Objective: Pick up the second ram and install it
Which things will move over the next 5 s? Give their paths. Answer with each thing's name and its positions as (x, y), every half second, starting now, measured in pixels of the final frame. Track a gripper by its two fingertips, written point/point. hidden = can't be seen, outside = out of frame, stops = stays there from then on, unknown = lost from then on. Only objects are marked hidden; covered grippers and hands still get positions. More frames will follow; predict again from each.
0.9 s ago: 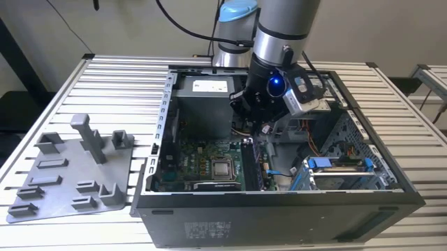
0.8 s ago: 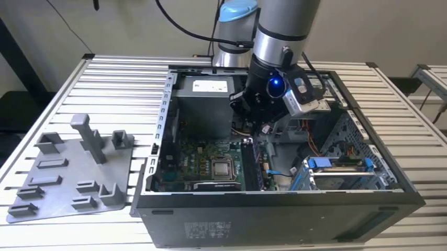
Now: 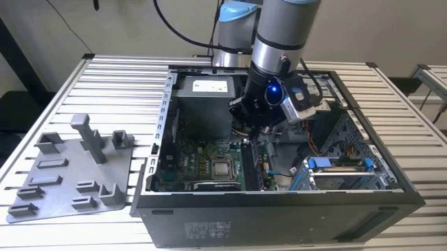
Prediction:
RAM stick: (254, 143) (253, 144) (253, 145) (253, 147) (253, 148) (253, 150) (252, 153) (252, 155) (252, 158) (251, 160) (251, 162)
gripper: (254, 137)/(252, 137) (253, 138)/(251, 138) (253, 139)/(251, 139) (253, 139)/(251, 139) (253, 140)/(251, 140) (252, 143)/(250, 143) (252, 145)/(250, 145) (251, 148)/(250, 148) (251, 152)/(249, 151) (250, 154)/(248, 154) (250, 156)/(248, 156)

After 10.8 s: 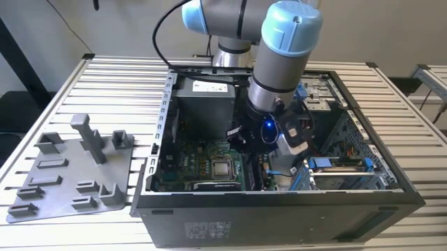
gripper: (250, 161)/(249, 161) (250, 161)/(249, 161) (250, 161)/(249, 161) (250, 161)/(249, 161) (250, 163)/(248, 163) (250, 163)/(248, 163) (250, 163)/(248, 163) (251, 163)/(247, 163) (254, 160)/(246, 160) (255, 154)/(247, 154) (256, 151)/(248, 151)

